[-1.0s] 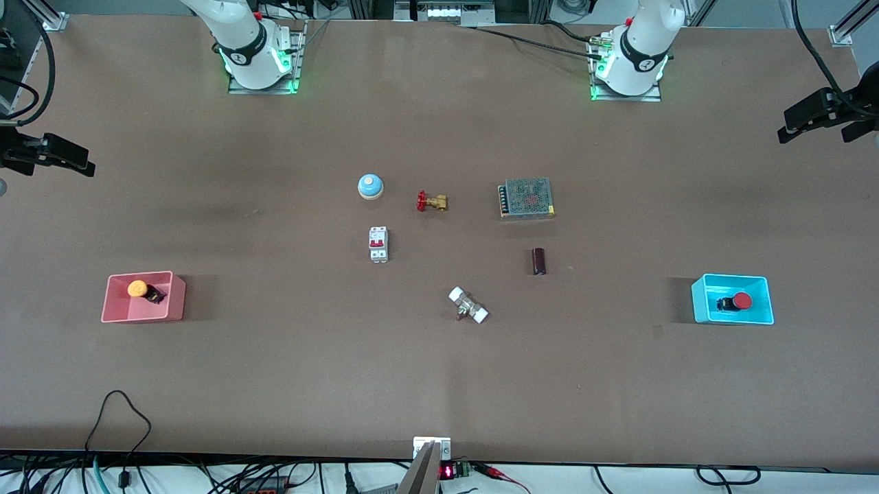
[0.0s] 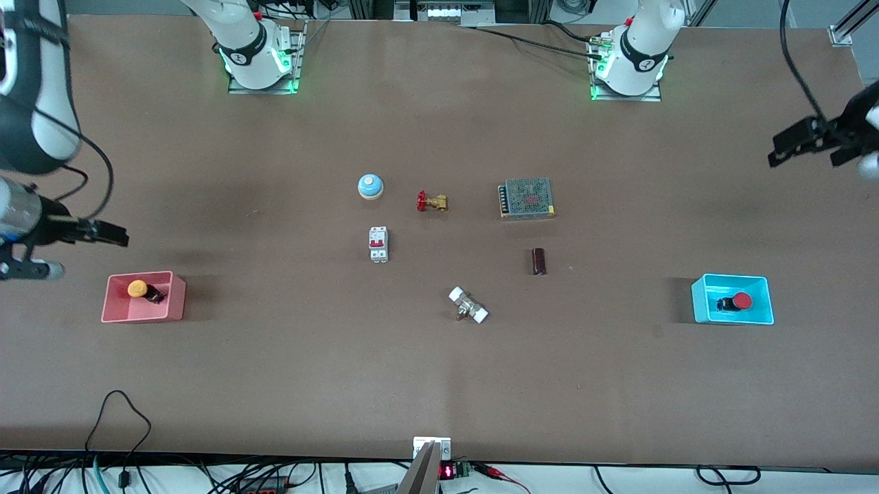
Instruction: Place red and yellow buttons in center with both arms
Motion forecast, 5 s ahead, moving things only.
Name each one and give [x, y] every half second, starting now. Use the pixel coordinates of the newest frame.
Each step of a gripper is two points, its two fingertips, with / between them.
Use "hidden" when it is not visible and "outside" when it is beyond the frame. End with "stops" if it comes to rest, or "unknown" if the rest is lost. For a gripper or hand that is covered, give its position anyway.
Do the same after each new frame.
yellow push button: [144, 291] [144, 291] [144, 291] [144, 291] [144, 291] [144, 291] [144, 291] [144, 291] [139, 289] [124, 284] [179, 281]
red push button: [735, 302] [735, 302] [735, 302] [735, 302] [735, 302] [735, 302] [735, 302] [710, 304] [671, 300] [609, 282] [581, 274]
robot's left gripper: [771, 163]/[829, 163] [749, 262]/[796, 261] [726, 298]/[768, 298] [730, 308]/[769, 310] [722, 307]/[760, 310] [719, 304]/[754, 307] [729, 307]/[743, 308] [751, 310]/[766, 312] [641, 305]/[655, 304] [584, 284]/[598, 283] [578, 281]/[591, 279]
robot's right gripper: [75, 238]/[123, 241] [96, 277]/[140, 280] [111, 285]/[152, 286] [115, 285]/[156, 285] [122, 288]/[161, 287] [127, 287]/[165, 287] [135, 289]/[161, 289] [137, 292]/[155, 292] [131, 296]/[149, 295] [104, 284]/[123, 282] [175, 281]/[193, 278]

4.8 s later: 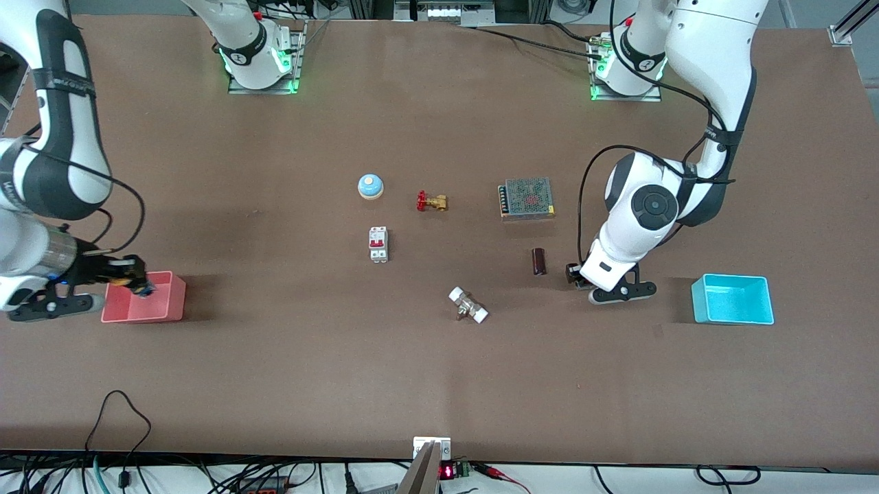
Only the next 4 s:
yellow push button: [132, 283] [235, 279] [277, 267] [296, 262] stops
robot's left gripper: [579, 282]/[593, 280] [577, 282]/[590, 279] [575, 282]/[588, 279] [570, 280]/[583, 278] [567, 280]/[584, 276] [561, 282]/[596, 274] [598, 283]/[636, 276] [688, 251]/[734, 249] [739, 208]/[789, 208]
robot's right gripper: [127, 280]/[146, 278] [229, 278]/[245, 274] [277, 263]/[293, 260] [288, 262]/[304, 260] [285, 262]/[314, 259] [269, 267]/[308, 269] [197, 249]/[243, 256] [113, 245]/[164, 250] [15, 207]/[70, 210]

